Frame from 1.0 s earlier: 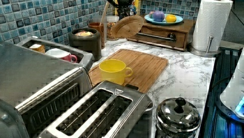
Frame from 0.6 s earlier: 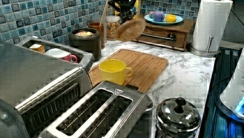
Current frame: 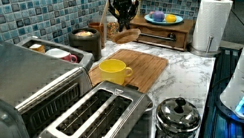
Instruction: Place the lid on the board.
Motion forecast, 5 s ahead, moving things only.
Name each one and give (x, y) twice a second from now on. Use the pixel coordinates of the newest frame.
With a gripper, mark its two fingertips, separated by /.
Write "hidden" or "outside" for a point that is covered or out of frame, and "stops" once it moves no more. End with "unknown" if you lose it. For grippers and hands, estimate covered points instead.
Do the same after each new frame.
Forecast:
round wooden lid with knob: (127, 35) (137, 43) (146, 51) (139, 50) (139, 54) stops
black robot gripper: (120, 31)/(128, 29) (132, 41)/(140, 38) (142, 49)/(149, 47) (135, 47)/(143, 45) (132, 46)/(145, 43) (128, 42)/(148, 39) (128, 42)/(148, 39) (127, 44)/(147, 41) (127, 44)/(147, 41) (126, 43)/(146, 41) (125, 44)/(145, 41)

